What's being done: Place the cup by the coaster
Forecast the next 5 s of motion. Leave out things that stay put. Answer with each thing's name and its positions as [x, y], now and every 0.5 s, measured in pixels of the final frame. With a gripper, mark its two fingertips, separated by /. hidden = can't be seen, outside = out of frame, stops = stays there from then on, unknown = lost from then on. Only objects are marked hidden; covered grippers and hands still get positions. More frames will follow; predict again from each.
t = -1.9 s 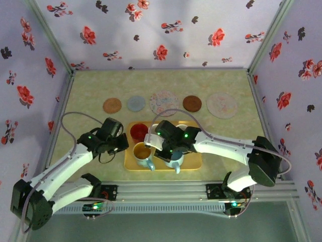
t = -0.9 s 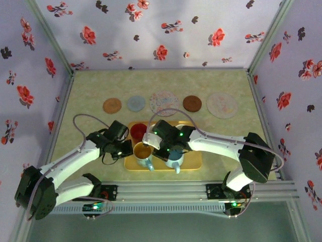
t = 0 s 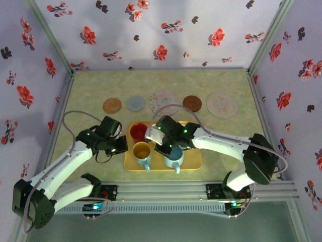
robot's left gripper: [126, 148]/[126, 148] [131, 156]/[132, 156] [132, 152]/[132, 152] [132, 148]/[133, 148] [133, 155]/[133, 155] [134, 152]/[134, 152] [134, 148]/[134, 148] [128, 142]/[129, 142] [130, 149]/[133, 149] [128, 155]/[138, 159] [130, 157]/[141, 161]
robot's right gripper: [156, 149]/[156, 148] [155, 151]/[156, 150] [155, 152]/[155, 152] [157, 153]/[157, 153] [155, 151]/[155, 151] [156, 153]/[156, 152] [155, 153]/[155, 153] [153, 151]/[154, 149] [157, 153]/[164, 137] [163, 154]/[171, 136] [163, 153]/[172, 135]

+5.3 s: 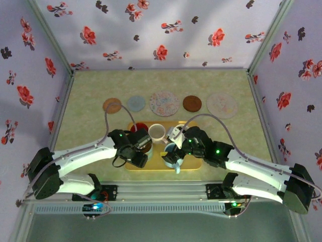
light blue mug with yellow interior: [143, 150] [143, 150] [142, 150] [142, 149] [139, 148] [132, 137] [119, 117] [113, 104] [111, 101] [111, 100] [109, 99]
robot's left gripper: [131, 157]/[142, 162] [134, 158]/[142, 162] [135, 159]/[141, 162] [135, 160]/[138, 161] [131, 160]/[134, 161] [125, 151]/[128, 152] [114, 133]/[118, 133] [108, 120]/[111, 120] [107, 113]/[111, 114] [108, 109]/[111, 109] [107, 108]/[110, 109]
robot's right gripper: [162, 152]/[171, 135] [162, 151]/[172, 134] [162, 151]/[172, 134] [162, 151]/[172, 134] [162, 151]/[171, 134] [159, 145]/[169, 128] [156, 135]/[166, 119] [149, 126]/[161, 112] [146, 119]/[159, 107] [145, 117]/[158, 107] [145, 115]/[158, 105]

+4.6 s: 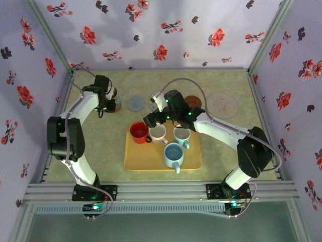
robot's left gripper: [108, 109]/[111, 109] [106, 108]/[109, 108] [106, 109]/[109, 109] [106, 111]/[109, 111] [105, 110]/[110, 110] [102, 110]/[109, 110] [96, 105]/[111, 105] [98, 101]/[116, 100] [113, 121]/[123, 120] [123, 139]/[123, 139] [128, 139]/[128, 139]
robot's right gripper: [145, 118]/[158, 107] [145, 115]/[158, 105] [145, 115]/[158, 105] [144, 116]/[157, 106] [144, 116]/[157, 106] [144, 115]/[156, 105] [145, 118]/[156, 108] [149, 122]/[158, 114] [149, 117]/[155, 112] [148, 116]/[148, 115] [144, 120]/[145, 120]

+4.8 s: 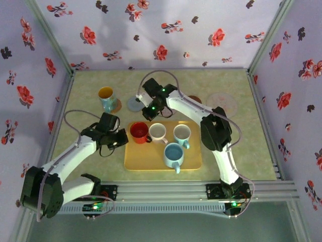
robot's left gripper: [127, 140]/[127, 140] [129, 139]/[129, 139] [127, 136]/[127, 136] [125, 135]/[125, 134] [125, 132]/[125, 132] [125, 131]/[126, 130] [125, 134]/[125, 134] [128, 139]/[128, 139] [127, 136]/[128, 136] [126, 132]/[126, 132] [123, 127]/[123, 127]
robot's right gripper: [146, 118]/[146, 117] [144, 122]/[145, 122] [144, 124]/[144, 124] [143, 125]/[143, 125] [144, 124]/[144, 124] [145, 122]/[145, 122] [143, 110]/[143, 110] [140, 117]/[140, 117] [141, 120]/[141, 119] [143, 122]/[144, 122] [144, 116]/[147, 114]

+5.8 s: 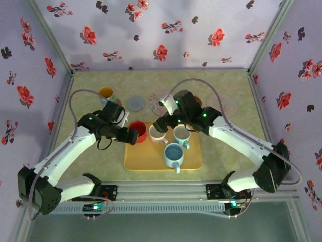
red mug with black handle: [137, 132] [137, 132] [137, 132] [138, 132] [138, 132] [138, 132] [137, 130] [135, 125] [133, 115] [133, 105] [133, 101]
robot's left gripper: [121, 135]/[135, 137] [122, 143]/[138, 144] [128, 144]/[139, 147] [132, 144]/[138, 145] [133, 143]/[140, 144] [134, 141]/[137, 142] [133, 141]/[136, 142] [131, 136]/[133, 137] [130, 125]/[133, 125] [128, 114]/[131, 115] [130, 108]/[133, 108]
robot's right gripper: [156, 122]/[169, 110] [167, 135]/[180, 120] [171, 137]/[183, 122] [171, 137]/[183, 122] [170, 136]/[183, 122] [170, 136]/[183, 122] [170, 137]/[183, 122] [171, 134]/[184, 120] [172, 129]/[187, 117] [169, 121]/[184, 111] [166, 114]/[181, 105]

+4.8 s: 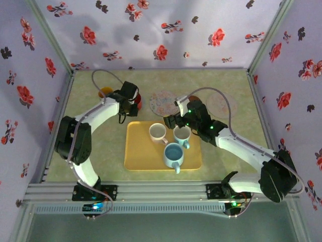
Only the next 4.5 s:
robot's left gripper: [130, 111]/[133, 112] [132, 104]/[134, 105] [132, 107]/[134, 107] [130, 107]/[133, 108] [130, 108]/[133, 109] [131, 108]/[133, 108] [129, 106]/[136, 107] [126, 104]/[139, 105] [124, 93]/[142, 94] [128, 102]/[144, 107]
robot's right gripper: [167, 116]/[182, 107] [165, 112]/[180, 104] [164, 113]/[179, 105] [164, 113]/[178, 105] [163, 114]/[177, 105] [162, 115]/[176, 106] [162, 115]/[176, 106] [165, 118]/[179, 108] [174, 124]/[189, 115] [183, 133]/[198, 126]

